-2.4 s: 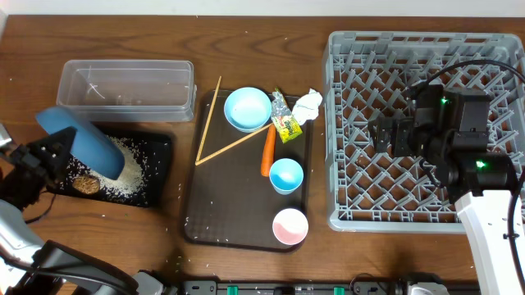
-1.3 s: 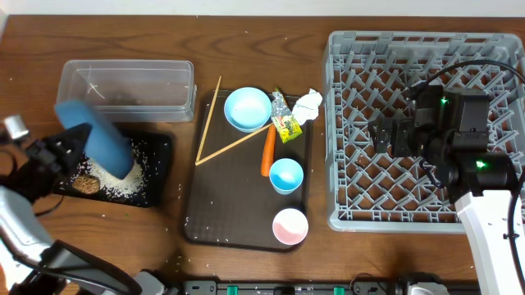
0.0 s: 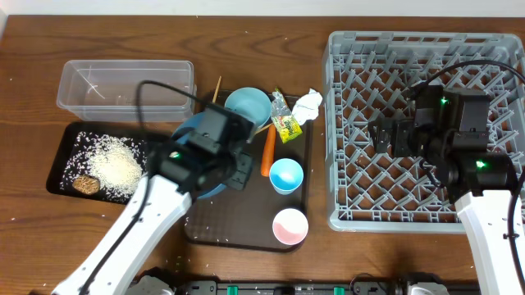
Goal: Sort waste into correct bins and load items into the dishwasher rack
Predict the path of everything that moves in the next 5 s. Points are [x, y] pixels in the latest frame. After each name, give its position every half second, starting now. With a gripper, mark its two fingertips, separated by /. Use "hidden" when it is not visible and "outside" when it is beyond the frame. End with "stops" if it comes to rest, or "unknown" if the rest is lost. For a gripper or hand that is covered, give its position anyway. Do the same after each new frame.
dark blue plate: [205, 156] [215, 165] [220, 173] [223, 181] stops
robot's left gripper: [241, 164]/[242, 164] [254, 177]/[255, 178] [256, 179]/[257, 180] [252, 177]/[266, 184] [241, 156]/[270, 167] [206, 130]/[242, 135] [245, 79]/[278, 93] [288, 84]/[312, 103] [286, 101]/[308, 119] [294, 113]/[301, 119] [301, 114]/[301, 114]
robot's right gripper: [371, 124]/[414, 122] [371, 125]/[414, 123] [371, 125]/[414, 123] [371, 125]/[414, 123] [365, 111]/[406, 107] [320, 82]/[361, 70] [372, 78]/[416, 81] [422, 99]/[467, 114] [422, 100]/[466, 115] stops

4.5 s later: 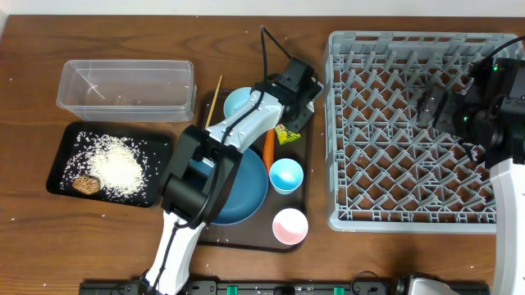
crumpled white napkin: [307, 107] [309, 103] [281, 39] hidden hidden [171, 101] stops
robot's left gripper: [294, 113]/[301, 119] [301, 114]/[301, 114] [262, 48]/[263, 49] [154, 52]/[155, 52] [144, 78]/[173, 79] [206, 66]/[234, 77] [265, 98]/[287, 115] [290, 120]/[303, 144] [292, 118]/[303, 142] [298, 122]/[305, 136] [302, 128]/[302, 129]

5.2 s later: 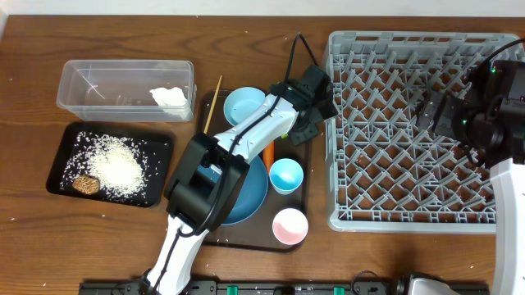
yellow and silver wrapper: [287, 116] [286, 116] hidden hidden hidden [290, 104] [291, 107] [292, 108] [293, 108] [298, 101] [269, 70]
light blue bowl: [248, 109] [248, 109] [242, 108] [238, 107] [238, 107] hidden hidden hidden [233, 107] stops
robot's left gripper: [301, 128]/[301, 129] [291, 117]/[303, 135] [272, 111]/[290, 124] [281, 119]/[282, 120] [285, 109]/[285, 110] [289, 84]/[290, 85] [276, 80]/[291, 89] [276, 90]/[296, 101] [276, 102]/[297, 114] [285, 110]/[286, 111] [263, 56]/[264, 56]

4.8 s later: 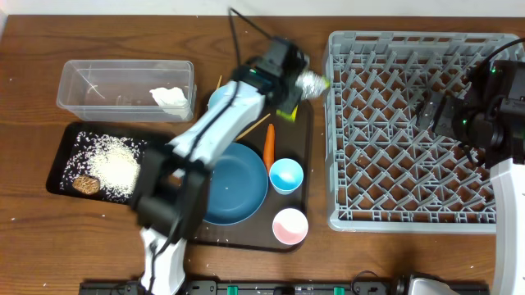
yellow and silver wrapper: [302, 93] [231, 44] [192, 61] [165, 77] [164, 79] [167, 81] [171, 89] stops
robot's left gripper: [287, 89]/[288, 89] [204, 49]/[205, 49] [158, 72]/[159, 72] [149, 86]/[150, 86] [133, 83]/[161, 80] [141, 64]/[143, 64] [154, 85]/[155, 85] [139, 61]/[144, 60] [167, 61]/[186, 62] [185, 66]/[204, 69] [185, 66]/[208, 70]

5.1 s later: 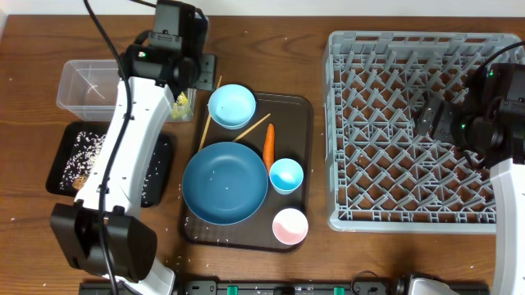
robot's left gripper: [189, 67]/[212, 71] [200, 69]/[230, 78] [215, 90]/[245, 103] [210, 112]/[250, 125] [219, 93]/[258, 107] [229, 95]/[261, 115] [236, 97]/[265, 117] [238, 100]/[267, 119] [238, 99]/[267, 117] [218, 87]/[253, 100] [178, 77]/[218, 79]
robot's right gripper: [418, 115]/[463, 130] [418, 115]/[463, 130] [418, 115]/[463, 130] [418, 116]/[463, 131] [418, 117]/[463, 132] [418, 118]/[462, 133] [418, 117]/[462, 132] [418, 118]/[462, 133] [418, 118]/[462, 132] [409, 97]/[451, 109] [372, 68]/[414, 71]

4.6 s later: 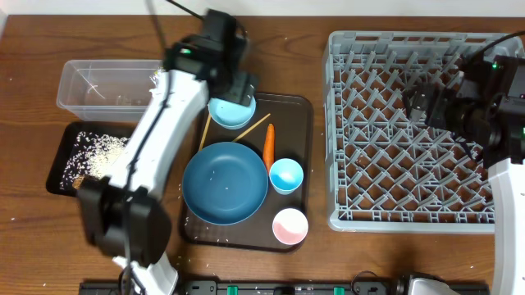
light blue bowl: [232, 107] [232, 107] [232, 107] [233, 107] [234, 107] [237, 110] [248, 102] [317, 46] hidden hidden [433, 52]
robot's left gripper: [208, 77]/[245, 88] [160, 80]/[200, 78] [91, 85]/[135, 70] [92, 87]/[135, 72] stops
robot's right gripper: [405, 94]/[447, 104] [351, 58]/[392, 57] [256, 60]/[286, 55] [241, 91]/[261, 89] [244, 108]/[254, 108] [250, 109]/[250, 109] [267, 97]/[267, 97] [355, 37]/[355, 37] [449, 42]/[449, 42] [464, 35]/[464, 35] [447, 31]/[447, 31]

